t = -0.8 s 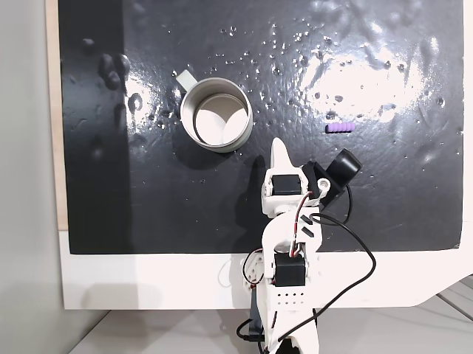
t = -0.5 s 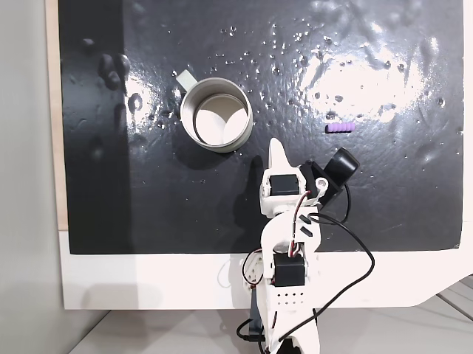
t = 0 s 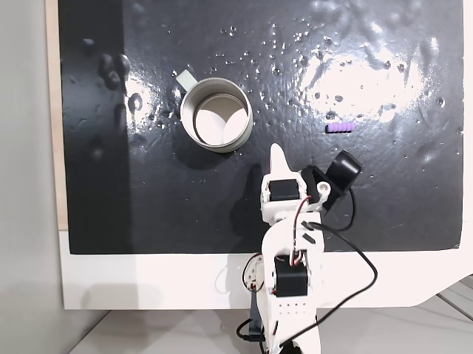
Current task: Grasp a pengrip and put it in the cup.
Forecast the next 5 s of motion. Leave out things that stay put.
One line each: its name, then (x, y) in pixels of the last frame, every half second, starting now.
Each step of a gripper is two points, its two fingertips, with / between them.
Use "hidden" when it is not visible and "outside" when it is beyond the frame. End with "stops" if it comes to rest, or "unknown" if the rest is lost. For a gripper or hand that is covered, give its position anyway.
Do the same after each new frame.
purple pen grip: (340, 128) (340, 128) (340, 128) (340, 128) (340, 130) (340, 137) (341, 144) (348, 128) (320, 117) hidden hidden
gripper: (284, 146)/(284, 146) (311, 138)/(311, 138) (354, 129)/(355, 125) (362, 125)/(370, 98) (349, 133)/(353, 109) (347, 146)/(349, 126) (348, 149)/(349, 147) (362, 122)/(362, 121) (334, 115)/(334, 114) (244, 105)/(244, 104) (231, 109)/(222, 72)

